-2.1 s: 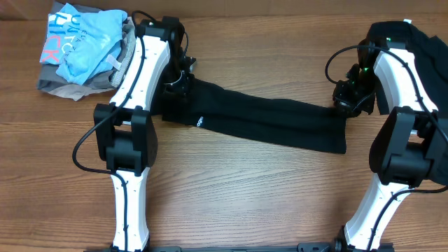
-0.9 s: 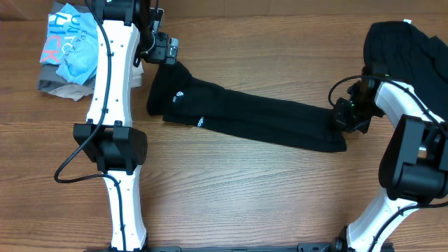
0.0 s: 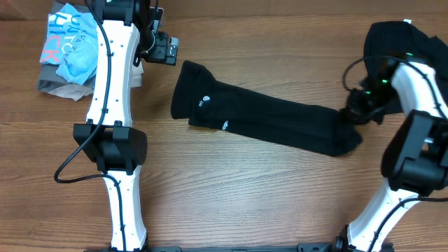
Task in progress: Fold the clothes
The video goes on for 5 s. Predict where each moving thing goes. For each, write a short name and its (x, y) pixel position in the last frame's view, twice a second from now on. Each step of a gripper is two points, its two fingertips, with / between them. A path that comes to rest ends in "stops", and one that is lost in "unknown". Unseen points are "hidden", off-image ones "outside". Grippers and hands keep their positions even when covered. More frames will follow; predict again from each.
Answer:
black shirt with white logo: (260, 114) (247, 112) (242, 111) stops
robot's left gripper: (139, 58)/(173, 61) (139, 56)/(174, 58) (139, 54)/(174, 57) (141, 51)/(176, 53) (143, 52)/(177, 55) (143, 54)/(177, 56) (143, 54)/(177, 56) (143, 54)/(177, 56) (153, 70)/(183, 72) (165, 91)/(188, 94) (174, 89)/(192, 93)
robot's right gripper: (342, 122)/(343, 123) (298, 118)/(299, 118) (270, 109)/(279, 112) (277, 105)/(294, 108) (266, 107)/(278, 106) (269, 107)/(278, 107) (273, 102)/(273, 102) (262, 94)/(278, 97) (280, 86)/(309, 92) (284, 87)/(314, 93) (285, 87)/(314, 93)

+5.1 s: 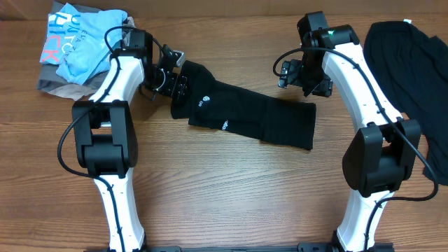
black shirt with white logo: (242, 110) (242, 110) (241, 110) (241, 110) (233, 107) (219, 103) (218, 103) (235, 109) (245, 112) (244, 110) (243, 109)
robot's left gripper: (175, 89)/(192, 94) (178, 91)/(181, 92) (179, 99)/(179, 99) (173, 79)/(174, 79) (159, 78)/(159, 78) (164, 66)/(164, 66) (209, 71)/(209, 71) (256, 81)/(256, 81) (279, 95)/(279, 95) (277, 76)/(305, 91) (191, 27)/(226, 27)
robot's right gripper: (285, 87)/(314, 93) (285, 87)/(314, 93) (293, 94)/(308, 97) (291, 105)/(291, 105) (291, 112)/(291, 112) (279, 113)/(279, 113) (273, 113)/(273, 113) (279, 111)/(279, 111) (298, 102)/(298, 102) (313, 93)/(316, 95) (273, 105)/(282, 111)

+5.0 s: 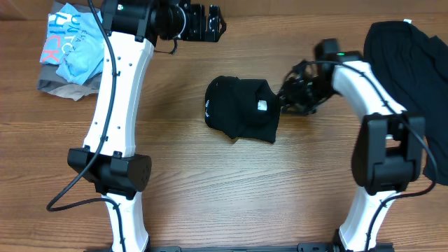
black shirt with white logo: (243, 109) (246, 110) (249, 111) (252, 113) (251, 115) (241, 105) (207, 80) (200, 77) (199, 76) (198, 75) (191, 67)
robot's left gripper: (191, 27)/(226, 27) (190, 45)/(224, 46) (189, 49)/(223, 50) (213, 55)/(247, 61) (248, 111)/(249, 112) (234, 121)/(234, 121) (181, 79)/(191, 85) (190, 63)/(216, 80) (214, 81)/(237, 99) (221, 86)/(221, 86) (193, 47)/(194, 48)
robot's right gripper: (273, 105)/(282, 111) (265, 119)/(265, 119) (282, 130)/(296, 136) (318, 84)/(344, 103) (342, 82)/(365, 101) (342, 82)/(365, 100) (342, 81)/(365, 99) stops

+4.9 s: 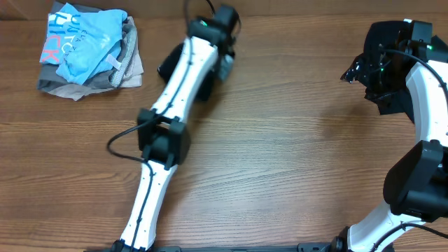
black shirt with white logo: (191, 67) hidden (17, 11) (44, 20) (68, 27) (79, 31) (90, 35) stops
robot's left gripper: (209, 70)/(210, 70) (112, 1)/(114, 2) outside (41, 14)/(42, 14) (111, 20)/(139, 29) (56, 4)/(94, 1) (72, 47)/(102, 41) (36, 6)/outside outside stops
robot's right gripper: (342, 79)/(365, 96) (334, 79)/(358, 95) (319, 80)/(344, 94) (317, 81)/(341, 95) (317, 80)/(341, 94) (317, 80)/(341, 94) (317, 81)/(341, 96) (343, 38)/(379, 55) (343, 22)/(376, 39) (350, 18)/(391, 17) (329, 99)/(370, 89)

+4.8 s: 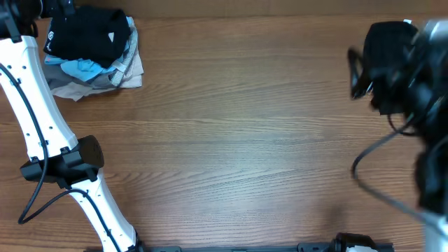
robot's left gripper: outside outside outside outside (23, 0)/outside (51, 3)/outside (99, 64)/(145, 69) (115, 129)/(156, 133) (115, 147)/(154, 148) stops
robot's right gripper: (349, 55)/(396, 44) (327, 134)/(365, 129) (339, 135)/(376, 136) (332, 140)/(367, 142) stops

